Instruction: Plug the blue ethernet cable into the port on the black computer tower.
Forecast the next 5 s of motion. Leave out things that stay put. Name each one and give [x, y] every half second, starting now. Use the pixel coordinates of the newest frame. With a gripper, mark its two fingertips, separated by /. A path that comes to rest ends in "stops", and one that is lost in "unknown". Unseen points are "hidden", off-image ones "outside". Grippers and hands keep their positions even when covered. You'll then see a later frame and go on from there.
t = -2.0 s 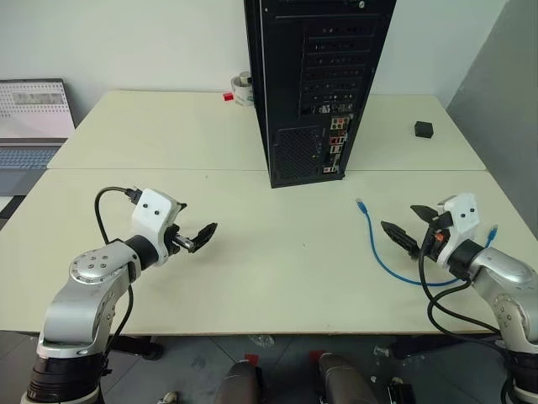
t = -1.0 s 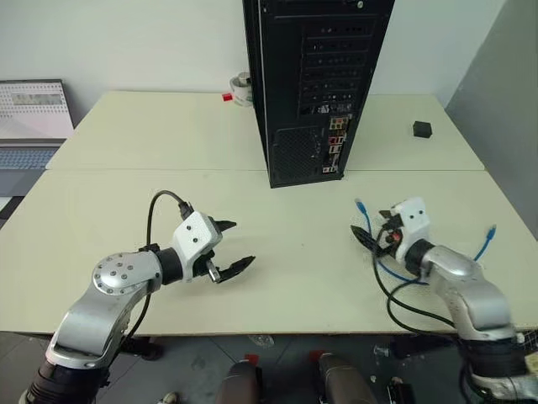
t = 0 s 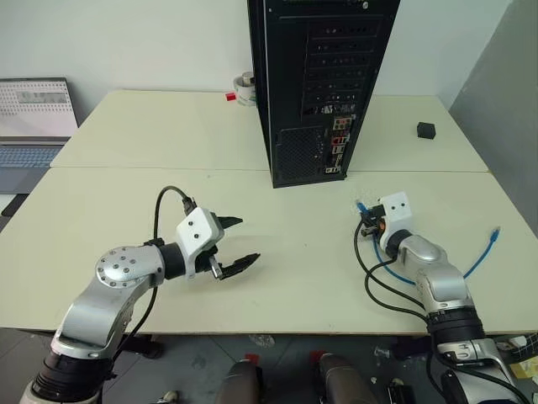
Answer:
blue ethernet cable: [424, 258] [409, 258] [389, 269] [386, 270] [384, 270] [382, 270] [382, 270] [382, 269] [381, 265] [380, 260] [379, 257]
left gripper: [244, 221]/[261, 254] [266, 226]/[277, 263] [276, 231]/[281, 271] [278, 237]/[282, 268] [281, 243]/[283, 265] [280, 243]/[282, 264] [281, 250]/[282, 262] [282, 252]/[283, 259] [284, 240]/[283, 248] [285, 229]/[283, 237] [283, 218]/[282, 231]
right gripper: [366, 211]/[361, 214] [331, 216]/[328, 221] [299, 248]/[298, 256] [297, 249]/[296, 257] [294, 251]/[293, 258] [291, 252]/[291, 259] [291, 252]/[291, 259] [292, 249]/[290, 258] [293, 236]/[288, 250] [294, 223]/[286, 243] [293, 222]/[286, 239]

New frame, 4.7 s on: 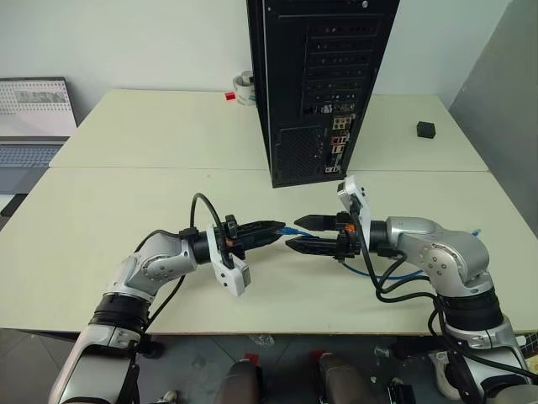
blue ethernet cable: [380, 258] [379, 257] [377, 257] [385, 250] [404, 232] [402, 232] [400, 232] stops
left gripper: [286, 224]/[283, 232] [281, 215]/[281, 229] [277, 206]/[278, 226] [268, 189]/[275, 210] [251, 160]/[270, 173] [255, 162]/[274, 175] [256, 162]/[273, 176] [256, 163]/[274, 177] [257, 164]/[276, 178] [256, 165]/[276, 180] [262, 166]/[281, 182]
right gripper: [293, 222]/[285, 242] [293, 222]/[287, 237] [293, 222]/[289, 231] [309, 200]/[306, 206] [349, 146]/[346, 152] [342, 145]/[338, 152] [338, 145]/[335, 152] [336, 144]/[333, 151] stops

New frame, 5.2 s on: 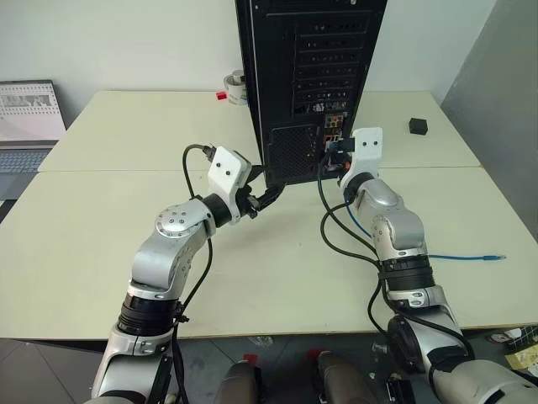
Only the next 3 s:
blue ethernet cable: [396, 231] [396, 230] [395, 229] [395, 228] [390, 226] [381, 223] [382, 224]
right gripper: [333, 145]/[330, 151] [333, 143]/[330, 150] [332, 143]/[330, 150] [333, 141]/[330, 147] [328, 141]/[325, 147] [319, 140]/[317, 146] [322, 138]/[315, 150]

